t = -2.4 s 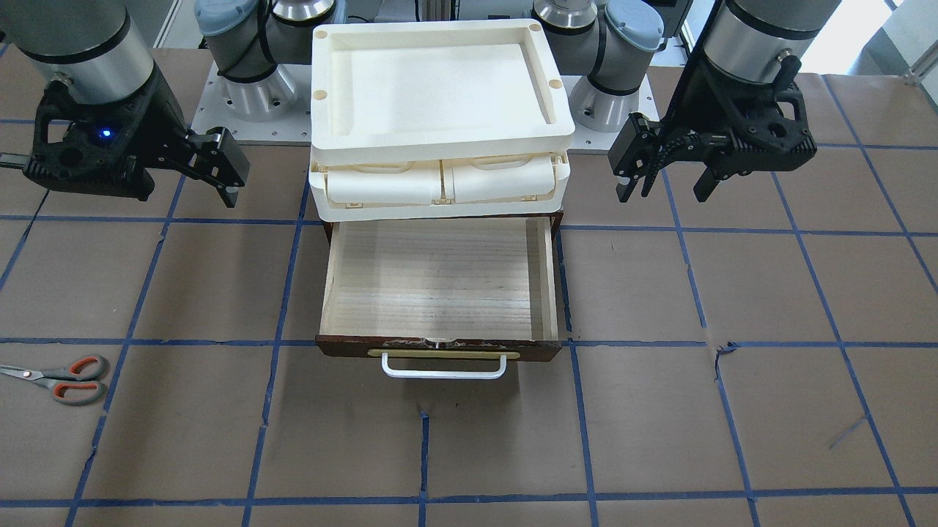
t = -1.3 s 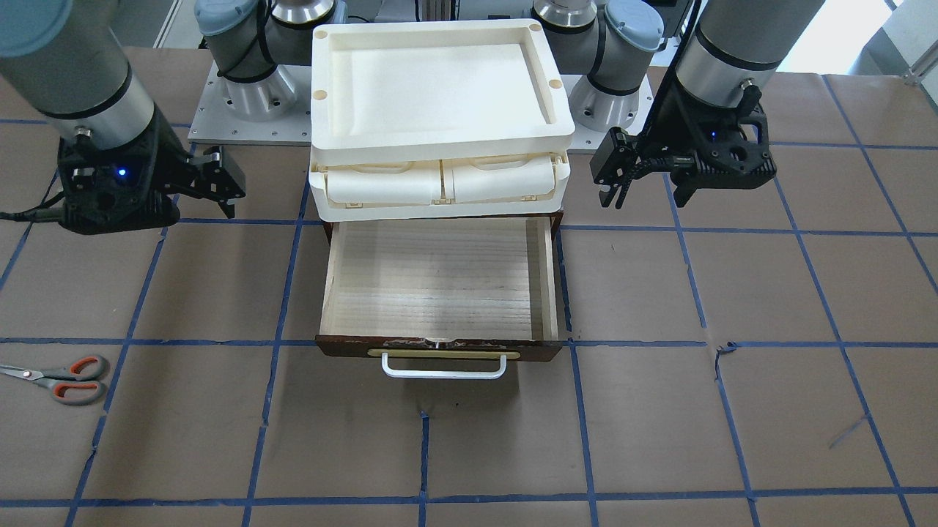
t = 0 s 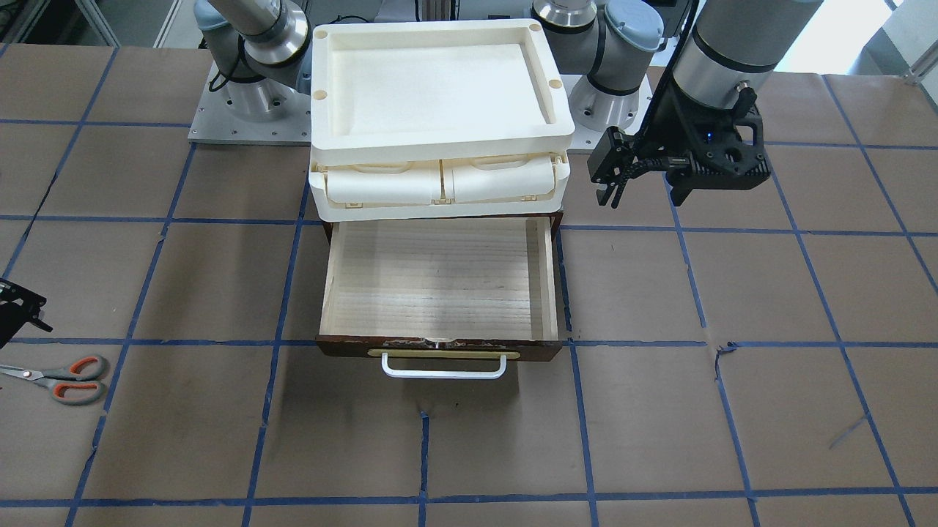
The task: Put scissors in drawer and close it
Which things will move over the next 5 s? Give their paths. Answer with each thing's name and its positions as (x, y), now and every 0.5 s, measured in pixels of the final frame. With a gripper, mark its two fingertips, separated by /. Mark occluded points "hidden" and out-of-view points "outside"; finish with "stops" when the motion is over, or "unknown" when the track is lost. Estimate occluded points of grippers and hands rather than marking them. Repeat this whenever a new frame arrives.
orange-handled scissors: (56, 379) (56, 379) (56, 379) (56, 379) (53, 382) (49, 386) (97, 382) (194, 357) (307, 323) (421, 290) (452, 287)
robot's left gripper: (670, 202)/(603, 202) (669, 202)/(602, 201) (669, 202)/(602, 201) (669, 201)/(602, 201) (662, 203)/(597, 203) (658, 204)/(593, 204) (657, 203)/(592, 203) (653, 202)/(588, 201) (652, 201)/(587, 200) (632, 197)/(567, 194) (630, 198)/(565, 195)
robot's right gripper: (45, 329)/outside (44, 336)/(11, 389) (49, 341)/(20, 393) (53, 349)/(26, 397) (50, 364)/(36, 389) (38, 377)/(29, 394) (54, 378)/(43, 396) (177, 354)/(169, 373) (334, 297)/(331, 315) (413, 278)/(412, 295) (437, 277)/(435, 293)

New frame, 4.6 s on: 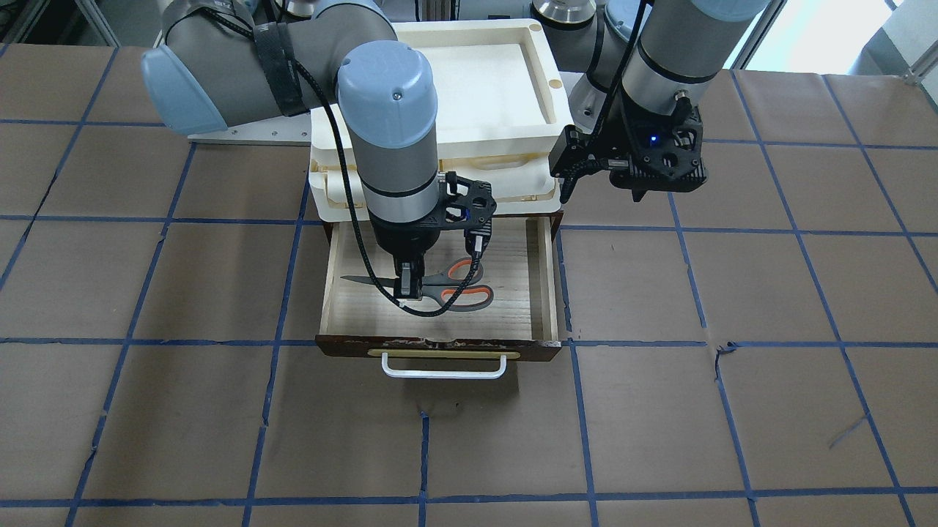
orange-handled scissors: (437, 285) (455, 287) (462, 288) (467, 290) stops
robot's left gripper: (631, 197)/(566, 194) (630, 199)/(565, 196) (631, 202)/(566, 199) (637, 205)/(572, 202) (644, 207)/(579, 203) (657, 208)/(593, 206) (661, 208)/(596, 206) (671, 219)/(605, 216) (656, 303)/(591, 298) (633, 385)/(571, 381) (609, 378)/(550, 374)
robot's right gripper: (417, 278)/(416, 295) (438, 277)/(437, 293) (449, 282)/(448, 298) (449, 283)/(448, 299) (455, 282)/(454, 298) (455, 282)/(454, 299) (456, 266)/(451, 309) (446, 253)/(424, 306) (349, 231)/(287, 272) (256, 194)/(170, 206) (239, 179)/(156, 178)

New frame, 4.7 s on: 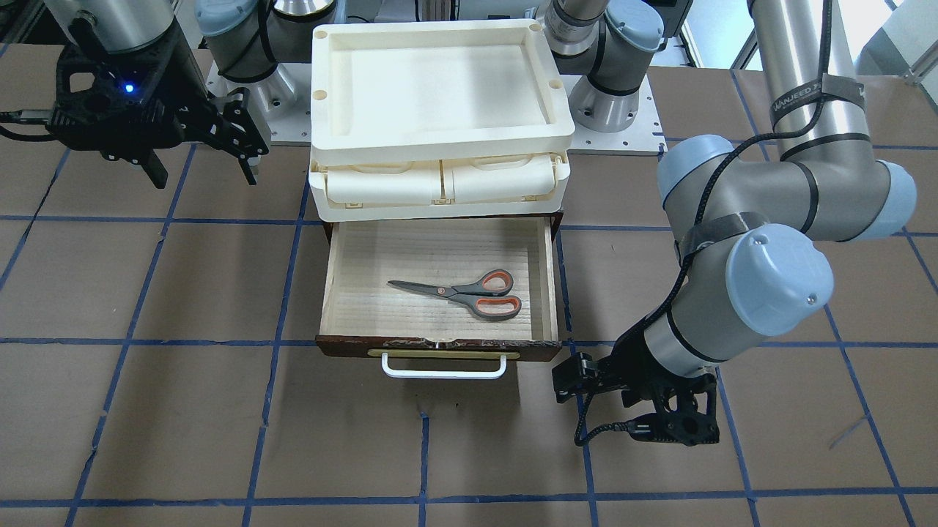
orange-handled scissors: (469, 294) (469, 294) (469, 294) (469, 294) (470, 292) (471, 289) (472, 287) (474, 274) (473, 263) (472, 251) (472, 237)
wooden drawer with white handle: (440, 290) (440, 290) (440, 290) (440, 290) (441, 288) (442, 286) (443, 284) (446, 273) (446, 261) (445, 248) (444, 234)
robot's left gripper: (623, 397)/(562, 393) (602, 363)/(545, 358) (602, 373)/(545, 368) (601, 381)/(544, 377) (599, 378)/(542, 375) (595, 368)/(540, 370) (589, 344)/(536, 348) (574, 326)/(523, 330) (569, 309)/(519, 314) (563, 295)/(514, 301) (561, 272)/(512, 279)
robot's right gripper: (252, 179)/(167, 183) (226, 182)/(144, 180) (209, 174)/(126, 168) (203, 164)/(119, 156) (214, 164)/(131, 161) (218, 165)/(134, 164) stops

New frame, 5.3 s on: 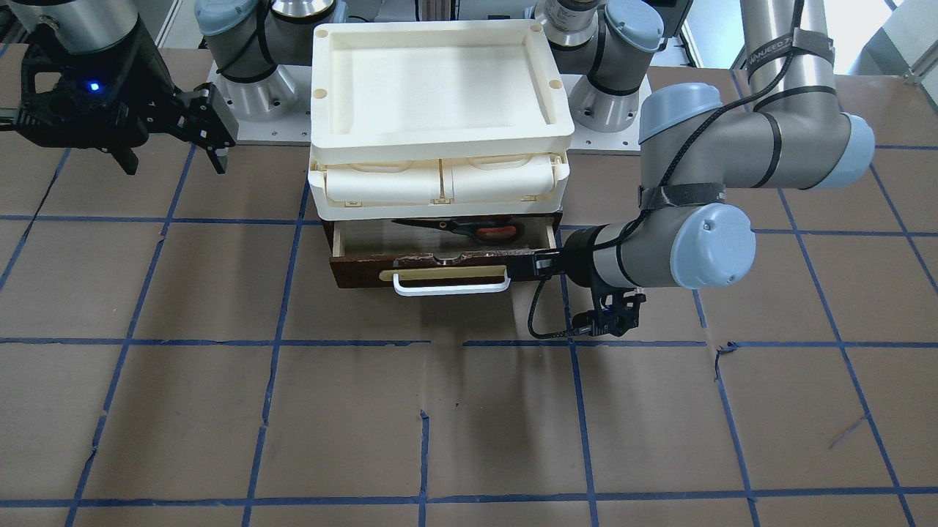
robot's left gripper: (560, 259)/(512, 266) (559, 247)/(511, 255) (558, 236)/(510, 245) (557, 227)/(510, 238) (557, 227)/(510, 238) (559, 231)/(511, 241) (563, 234)/(515, 244) (577, 234)/(528, 242) (612, 284)/(556, 288) (671, 256)/(603, 252) (669, 239)/(601, 238)
robot's right gripper: (221, 168)/(138, 169) (221, 168)/(138, 169) (221, 168)/(138, 168) (221, 168)/(138, 169) (221, 168)/(138, 169) (221, 168)/(138, 169) (221, 168)/(138, 169) (220, 167)/(137, 167) (237, 161)/(157, 164) (247, 155)/(169, 157) (246, 156)/(168, 157)

